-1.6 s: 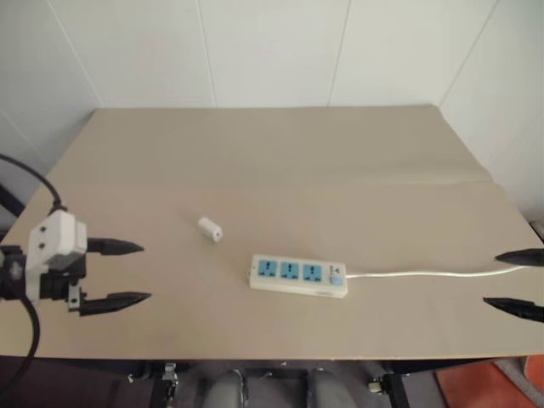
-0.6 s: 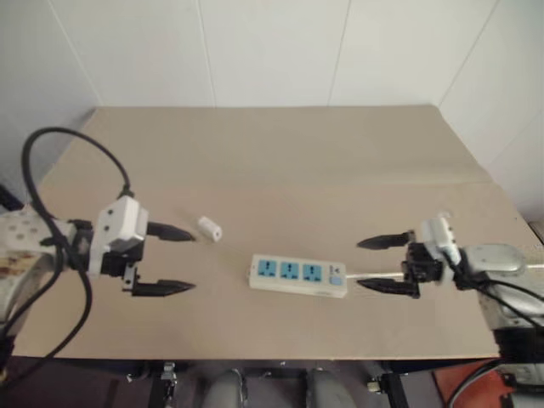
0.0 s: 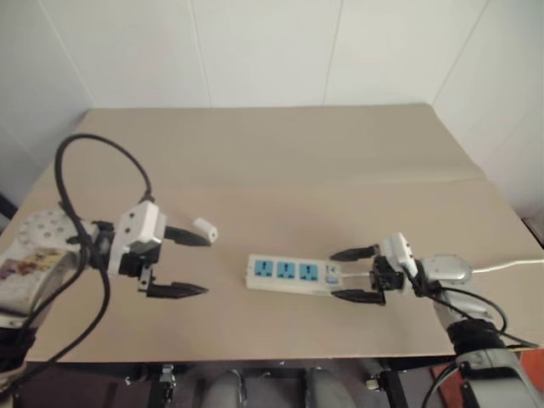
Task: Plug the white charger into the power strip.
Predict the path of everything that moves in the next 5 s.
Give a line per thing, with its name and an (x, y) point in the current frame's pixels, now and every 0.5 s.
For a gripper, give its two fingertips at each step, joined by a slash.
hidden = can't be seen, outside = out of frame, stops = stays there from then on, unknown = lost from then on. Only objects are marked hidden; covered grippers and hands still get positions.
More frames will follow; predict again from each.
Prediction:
white charger: (207, 229) (204, 230) (201, 230) (201, 230) (201, 230) (201, 230) (201, 230) (201, 230) (202, 230) (207, 229) (250, 202)
white power strip with blue sockets: (295, 275) (293, 275) (291, 275) (281, 281) (273, 285) stops
left gripper: (212, 245)/(209, 291) (212, 245)/(209, 291) (212, 245)/(209, 291) (208, 223)/(196, 262) (208, 210)/(188, 240) (219, 227)/(194, 245) (221, 230)/(198, 247) (221, 232)/(199, 249) (217, 234)/(200, 249) (218, 234)/(208, 243) (264, 201)/(255, 214)
right gripper: (329, 258)/(330, 292) (327, 259)/(325, 295) (325, 260)/(321, 294) (315, 262)/(313, 296) (307, 263)/(307, 299) stops

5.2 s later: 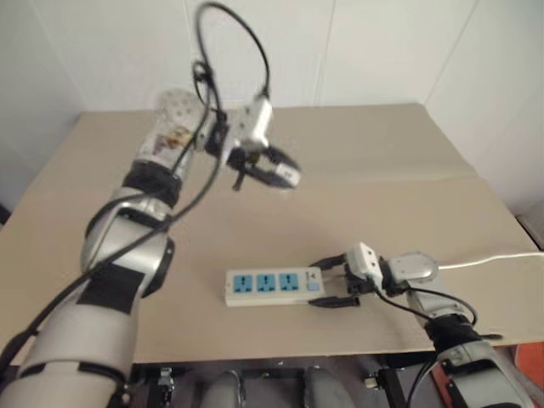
white charger: (286, 177) (289, 226) (291, 268) (293, 274) (294, 273) (293, 274) (292, 275) (292, 277) (290, 275) (289, 280) (289, 284)
left gripper: (302, 171)/(294, 188) (300, 208)/(300, 222) (303, 252)/(304, 267) (306, 258)/(308, 272) (306, 258)/(308, 272) (305, 259)/(307, 272) (304, 259)/(306, 273) (303, 262)/(305, 275) (301, 259)/(303, 274) (301, 266)/(302, 280) (301, 271)/(301, 285)

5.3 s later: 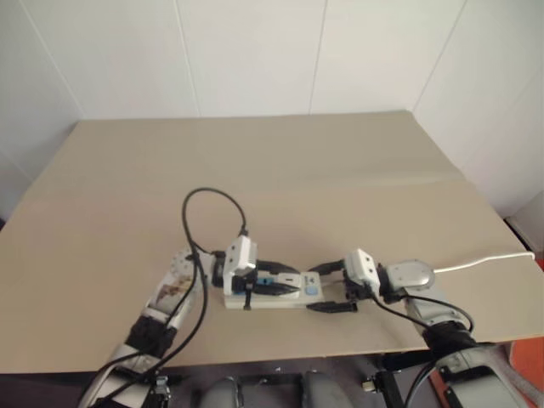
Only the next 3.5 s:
left gripper: (301, 273)/(301, 289) (300, 274)/(300, 290) (289, 268)/(292, 298) (276, 263)/(278, 301) (198, 241)/(202, 277) (168, 248)/(174, 287) (160, 249)/(168, 289) (155, 250)/(163, 291)
right gripper: (307, 271)/(306, 306) (307, 271)/(305, 307) (308, 271)/(306, 307) (306, 271)/(305, 307) (331, 271)/(335, 310) (374, 263)/(379, 307) (396, 264)/(400, 311) (413, 265)/(416, 314)

